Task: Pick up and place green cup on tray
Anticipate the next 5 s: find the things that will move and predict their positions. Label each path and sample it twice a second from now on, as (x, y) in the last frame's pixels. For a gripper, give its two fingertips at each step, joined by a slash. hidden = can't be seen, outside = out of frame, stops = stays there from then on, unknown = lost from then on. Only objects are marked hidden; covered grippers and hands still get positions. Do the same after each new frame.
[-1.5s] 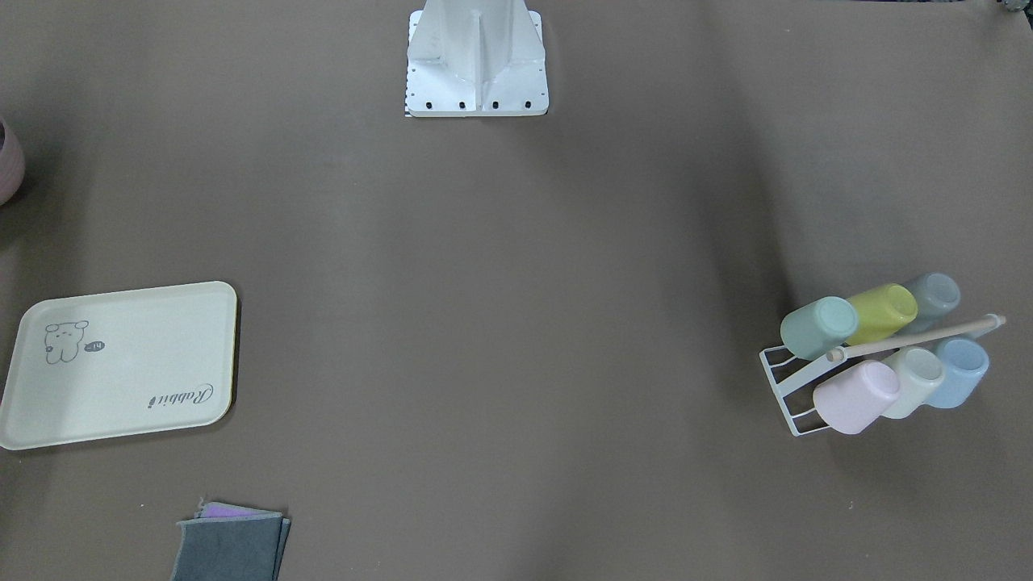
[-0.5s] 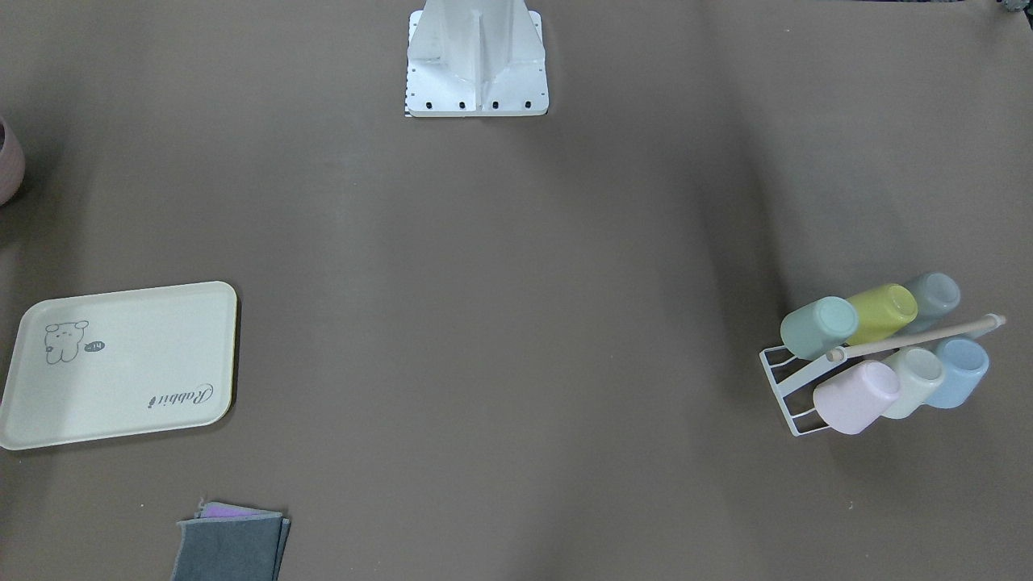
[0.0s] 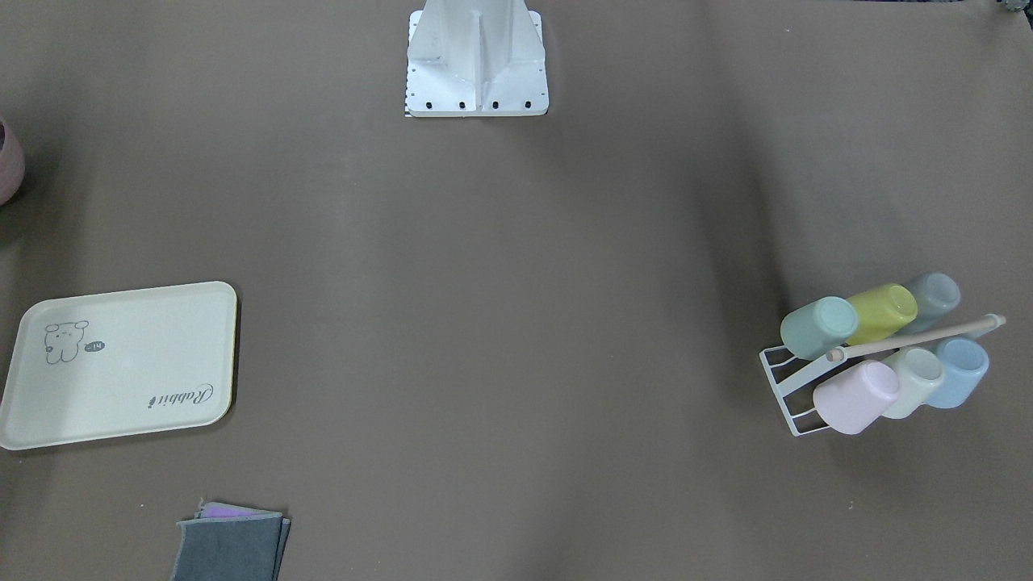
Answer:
robot's left gripper: outside outside outside outside outside outside outside (1030, 216)/(949, 188) (958, 253)/(901, 218) (873, 253)/(847, 223) (825, 250)/(843, 226)
robot's right gripper: outside outside outside outside outside outside (27, 307)/outside (40, 305)/outside (38, 319)/(11, 327) (31, 327)/(11, 333) (23, 326)/(3, 332)

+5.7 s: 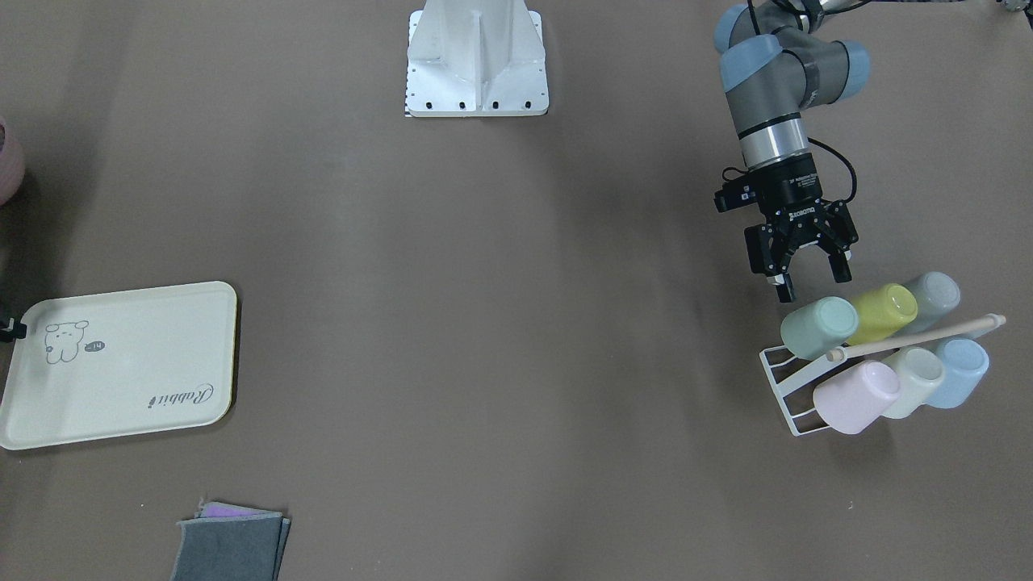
pale green cup: (818, 326) (818, 326) (818, 326) (819, 326) (822, 326) (822, 326) (822, 326) (822, 326) (823, 324) (829, 320) (846, 308)
white rectangular tray: (121, 365) (121, 365) (121, 365) (122, 364) (136, 363) (203, 369) (270, 375) (339, 373) (420, 327) (481, 293) (481, 296)
robot's left gripper: (792, 301)/(843, 282) (798, 309)/(849, 290) (798, 321)/(849, 300) (789, 331)/(839, 311) (788, 338)/(838, 316) (786, 340)/(837, 318) (788, 339)/(841, 317) (791, 339)/(843, 318) (797, 340)/(836, 325) (806, 333)/(845, 319) (827, 319)/(867, 306)
robot's right gripper: (21, 333)/(9, 336) (21, 333)/(9, 337) (22, 333)/(10, 336) (22, 334)/(14, 336) (22, 336)/(20, 337) (38, 336)/(35, 337) (100, 337)/(97, 338) (244, 327)/(241, 327) (357, 282)/(354, 282) (378, 264)/(375, 265) (375, 272)/(372, 273)

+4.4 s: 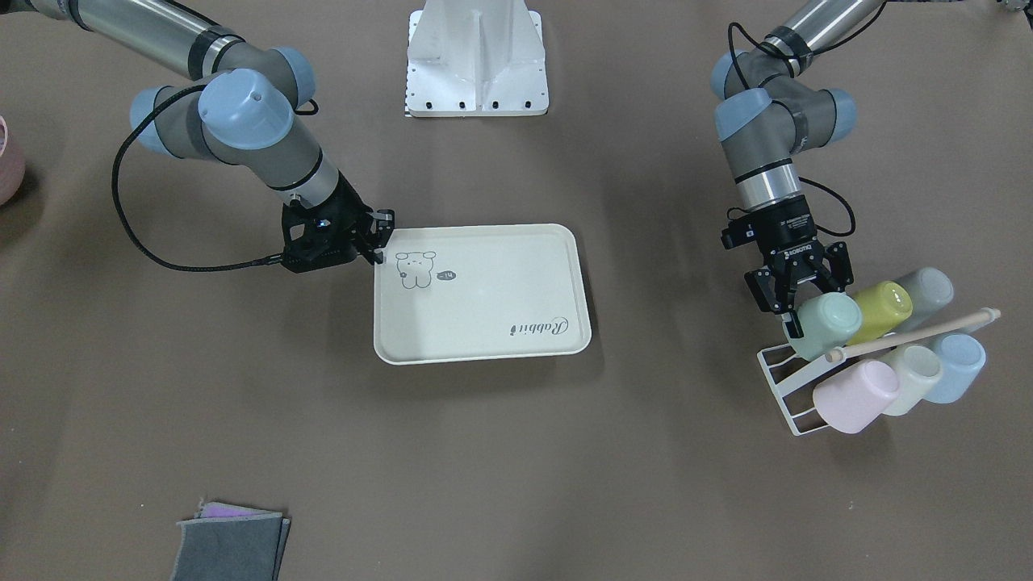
pale green cup: (825, 323) (841, 311) (859, 293) (876, 263) (860, 250) (801, 257) (718, 251) (638, 246) (569, 248) (521, 262) (500, 283)
robot's left gripper: (801, 336)/(840, 322) (823, 322)/(863, 308) (831, 311)/(873, 299) (859, 278)/(902, 269) (851, 244)/(878, 253) (799, 252)/(791, 264) (723, 261)/(694, 258) (652, 252)/(617, 234) (580, 259)/(546, 232) (537, 280)/(505, 249) (514, 300)/(483, 269)
robot's right gripper: (381, 264)/(379, 264) (373, 271)/(371, 272) (384, 277)/(381, 278) (387, 279)/(384, 280) (388, 278)/(385, 279) (385, 280)/(382, 280) (382, 288)/(348, 292) (307, 320)/(247, 323) (181, 346)/(110, 350) outside outside

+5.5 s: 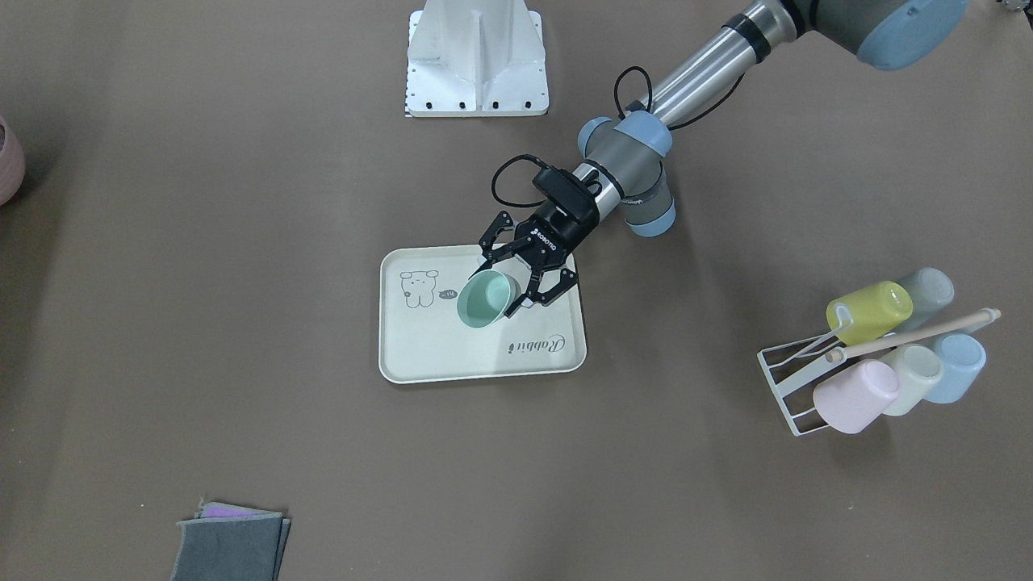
robot's left gripper: (504, 313)/(473, 284) (494, 324)/(463, 296) (492, 326)/(462, 298) (480, 313)/(451, 284) (475, 308)/(447, 278) (481, 311)/(453, 281) (486, 311)/(456, 279) (490, 312)/(457, 277) stops

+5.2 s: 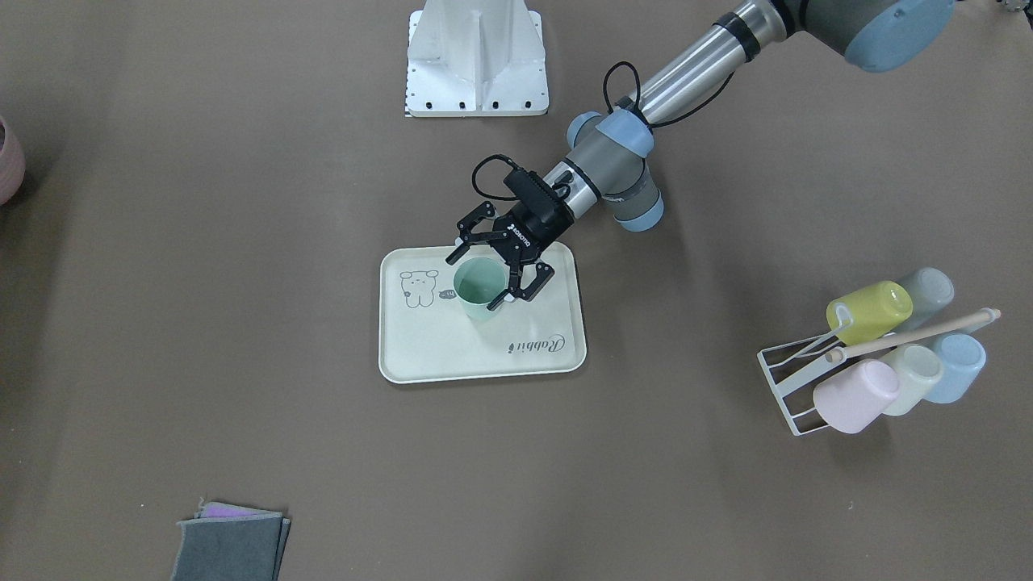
robot's left gripper: (487, 306)/(450, 264) (483, 303)/(440, 256) (526, 326)/(468, 284) (623, 326)/(553, 300) (778, 319)/(700, 317) (961, 307)/(895, 317) outside outside outside outside outside

